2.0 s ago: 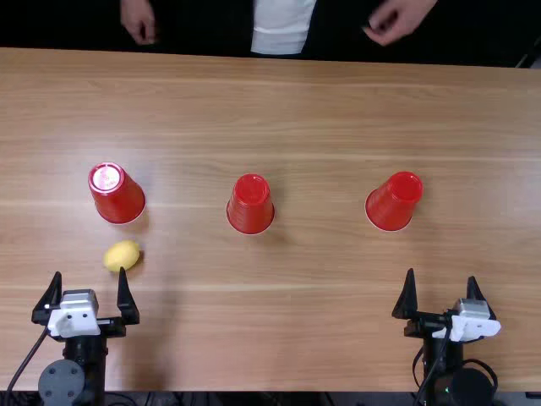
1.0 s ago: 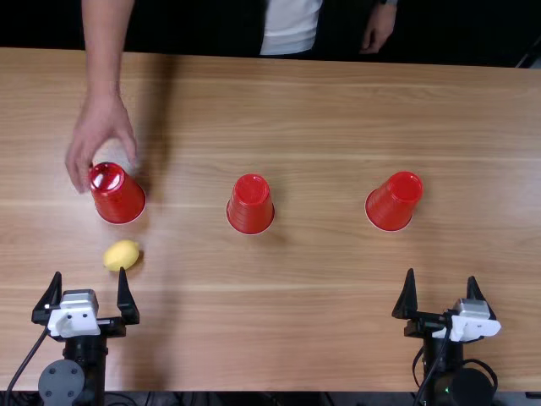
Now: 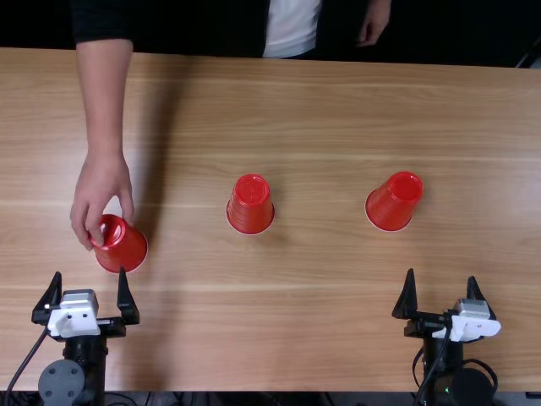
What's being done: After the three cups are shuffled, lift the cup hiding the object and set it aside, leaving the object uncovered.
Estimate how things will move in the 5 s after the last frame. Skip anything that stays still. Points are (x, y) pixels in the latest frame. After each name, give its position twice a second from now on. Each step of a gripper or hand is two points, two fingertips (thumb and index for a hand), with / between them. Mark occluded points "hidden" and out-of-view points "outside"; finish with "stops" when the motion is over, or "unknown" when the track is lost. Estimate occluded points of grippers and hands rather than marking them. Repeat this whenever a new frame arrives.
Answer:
red plastic cup: (119, 244) (120, 200) (123, 207) (207, 224) (264, 236) (280, 239) (297, 242) (355, 232) (387, 206) stops
red plastic cup: (250, 204) (250, 204) (250, 204) (188, 193) (151, 189) (149, 193) (147, 197) stops
red plastic cup: (394, 201) (394, 201) (394, 201) (394, 201) (384, 197) (360, 188) (335, 178) (275, 186) (264, 207) stops
hand on the left: (129, 222)/(100, 243) (130, 177)/(103, 196) (128, 149)/(119, 185) (205, 176)/(210, 202) (258, 193)/(270, 214) (276, 195)/(287, 219) (293, 196)/(304, 223) (355, 188)/(365, 216) (392, 166)/(398, 191) (364, 143)/(368, 168) (226, 33)/(222, 52)
hand on the right: (361, 40)/(358, 45) (337, 58)/(336, 67) (256, 157)/(248, 189) (190, 153)/(179, 176) (175, 146)/(165, 167) (238, 136)/(232, 161) (300, 126)/(299, 155) (284, 134)/(276, 165) (261, 155)/(262, 185) (260, 155)/(264, 183) outside

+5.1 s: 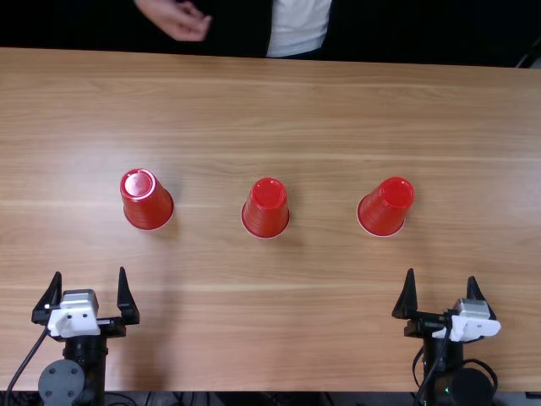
hand on the left: (208, 19)/(202, 36) (172, 38)/(162, 38) (174, 37)/(165, 33) (179, 36)/(170, 33) (188, 43)/(179, 44) stops
hand on the right: outside outside outside (380, 11)/(383, 16) (372, 35)/(371, 43) (375, 32)/(374, 39) (378, 29)/(378, 35) (380, 27)/(379, 32) (375, 32)/(375, 37) (373, 33)/(374, 39) (371, 35)/(373, 40)
robot's left gripper: (62, 272)/(122, 267) (62, 272)/(122, 267) (62, 272)/(122, 268) (54, 262)/(120, 263) (41, 258)/(112, 259) (33, 260)/(108, 260) (41, 266)/(113, 267) (45, 261)/(116, 260) (48, 261)/(119, 259) stops
robot's right gripper: (412, 268)/(470, 275) (412, 268)/(470, 275) (412, 268)/(470, 275) (434, 269)/(503, 272) (443, 247)/(516, 250) (443, 241)/(514, 243) (432, 246)/(500, 248) (427, 237)/(493, 239) (422, 209)/(486, 210) (403, 188)/(461, 189) (387, 180)/(441, 179)

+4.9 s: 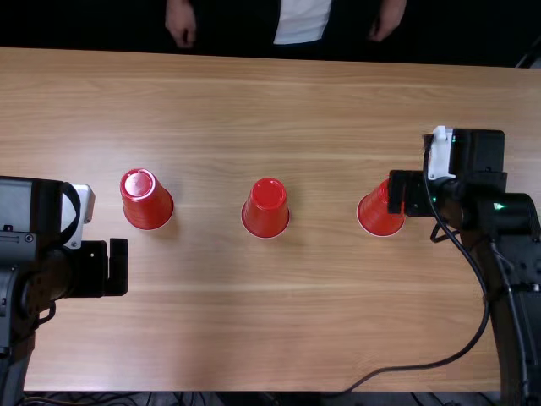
red plastic cup: (385, 206) (385, 206) (385, 206) (385, 206) (385, 206) (395, 181) (426, 178) (452, 214) (456, 246) (449, 246) (444, 243)
hand on the left: (191, 44)/(182, 47) (190, 42)/(182, 44) (192, 43)/(183, 45) (193, 45)/(183, 47) (192, 45)/(183, 47) (193, 45)/(184, 47) (194, 46)/(185, 48) (194, 47)/(185, 50) (200, 48)/(191, 50) (220, 48)/(210, 51) (235, 44)/(226, 46)
hand on the right: (372, 35)/(374, 40) (370, 34)/(371, 40) (371, 36)/(372, 42) (372, 38)/(373, 44) (371, 38)/(372, 44) (372, 38)/(372, 44) (373, 39)/(373, 45) (374, 42)/(374, 48) (379, 47)/(379, 53) (401, 52)/(400, 59) (418, 56)/(419, 63)
robot's left gripper: (52, 260)/(122, 258) (52, 261)/(122, 260) (52, 261)/(122, 260) (52, 262)/(122, 261) (52, 261)/(122, 260) (53, 264)/(123, 262) (53, 264)/(123, 263) (56, 268)/(126, 269) stops
robot's right gripper: (389, 182)/(443, 181) (380, 187)/(431, 186) (374, 194)/(424, 193) (365, 194)/(412, 193) (373, 192)/(402, 191) (385, 170)/(416, 170) (408, 157)/(444, 157) (458, 199)/(494, 206) (445, 240)/(478, 248) (440, 231)/(478, 240) (435, 230)/(483, 242)

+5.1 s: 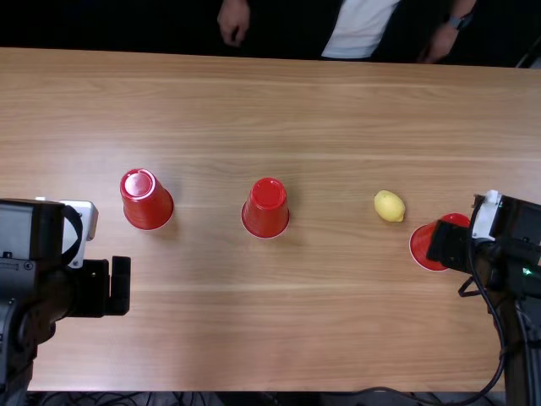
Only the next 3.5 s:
hand on the left: (238, 42)/(230, 45) (245, 42)/(236, 45) (251, 42)/(242, 45) (249, 42)/(240, 44) (225, 44)/(217, 46) (208, 47)/(199, 49) (202, 48)/(192, 50) (202, 49)/(193, 50)
hand on the right: (422, 58)/(423, 63) (429, 58)/(432, 64) (435, 58)/(438, 64) (430, 58)/(433, 64) (405, 54)/(403, 60) (387, 51)/(385, 58) (380, 48)/(380, 55) (380, 49)/(379, 56)
robot's left gripper: (54, 272)/(125, 273) (52, 274)/(124, 275) (50, 281)/(122, 282) (54, 305)/(123, 306) (53, 327)/(118, 323) (64, 309)/(125, 306) (71, 277)/(129, 276) (72, 272)/(131, 271)
robot's right gripper: (434, 231)/(483, 244) (419, 229)/(477, 236) (387, 243)/(448, 238) (407, 281)/(470, 281) (415, 314)/(476, 316) (412, 296)/(470, 300) (421, 270)/(482, 273) (404, 270)/(461, 273)

